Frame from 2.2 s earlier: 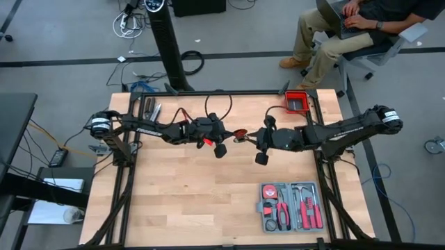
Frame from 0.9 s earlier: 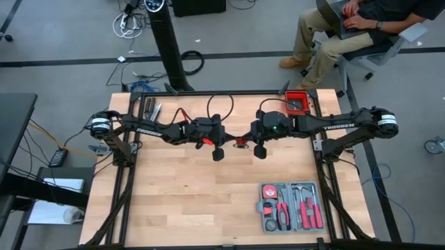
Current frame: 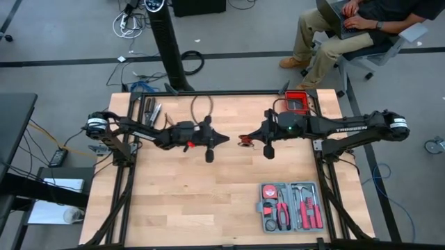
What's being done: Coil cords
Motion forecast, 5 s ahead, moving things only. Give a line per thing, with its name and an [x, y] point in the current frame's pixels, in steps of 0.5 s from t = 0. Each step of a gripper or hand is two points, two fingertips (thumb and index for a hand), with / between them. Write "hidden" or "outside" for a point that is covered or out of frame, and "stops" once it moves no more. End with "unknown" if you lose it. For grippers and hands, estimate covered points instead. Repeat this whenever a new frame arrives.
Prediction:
red wire spool: [245, 141] [240, 139] [236, 136] [233, 135] [233, 135] [233, 136] [233, 136] [233, 137] [233, 141] [235, 147] [236, 146]
robot's left gripper: [231, 138]/[231, 139] [226, 142]/[227, 143] [233, 146]/[233, 147] [235, 142]/[235, 146] [235, 142]/[236, 144] [236, 144]/[236, 146] [236, 142]/[236, 144] [237, 144]/[237, 144] [232, 145]/[232, 145] [229, 147]/[229, 147] [229, 148]/[229, 148]
robot's right gripper: [248, 136]/[248, 136] [245, 135]/[245, 135] [240, 132]/[240, 132] [239, 131]/[239, 131] [238, 132]/[238, 131] [238, 132]/[238, 132] [238, 133]/[238, 133] [238, 133]/[238, 133] [237, 137]/[237, 137] [239, 143]/[239, 143] [239, 141]/[239, 141]

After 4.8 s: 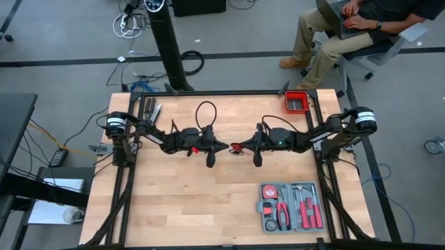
red wire spool: [236, 149] [236, 143] [236, 140] [239, 147] [242, 153] [244, 154] stops
robot's right gripper: [240, 145]/[240, 145] [239, 132]/[239, 132] [239, 136]/[239, 136] [243, 144]/[243, 144] [245, 150]/[245, 150] stops

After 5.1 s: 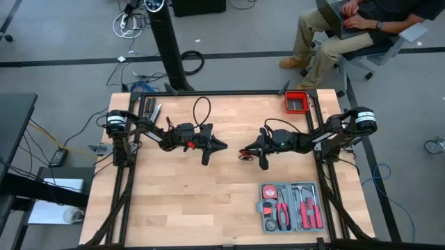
red wire spool: [245, 155] [246, 155] [248, 155] [251, 156] [255, 156] stops
hand on the left: [353, 13]/[348, 15] [346, 14]/[340, 16] stops
robot's left gripper: [228, 146]/[227, 148] [228, 146]/[227, 148] [228, 146]/[227, 148] [228, 146]/[227, 148] [228, 146]/[227, 148] [228, 146]/[227, 148] [225, 142]/[225, 144] [214, 138]/[214, 139] [207, 132]/[207, 134] [197, 127]/[197, 129] [187, 139]/[187, 140]
robot's right gripper: [245, 152]/[245, 149] [244, 152]/[245, 148] [248, 147]/[248, 144] [250, 149]/[250, 146] [249, 147]/[250, 144] [248, 145]/[248, 142] [259, 140]/[259, 137] [271, 143]/[270, 140] [275, 145]/[274, 141] [274, 141]/[274, 138] [274, 141]/[274, 138]

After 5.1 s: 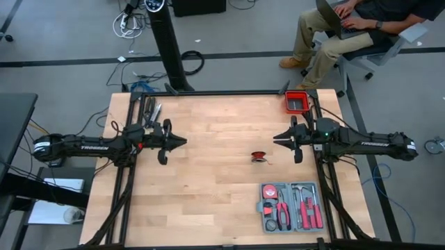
robot's left gripper: [187, 140]/[187, 142] [187, 144]/[186, 146] [187, 144]/[186, 146] [180, 142]/[179, 143] [178, 148]/[177, 150] [174, 146]/[173, 147] stops

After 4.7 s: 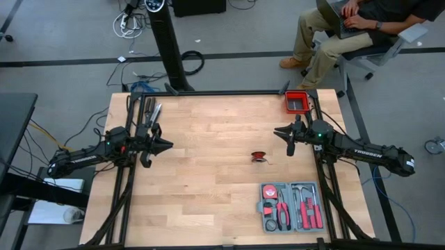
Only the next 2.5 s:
hand on the left: [353, 15]/[348, 17] [346, 14]/[338, 12] [348, 14]/[342, 14] [352, 14]/[347, 16] [352, 14]/[347, 16] [347, 14]/[340, 13]

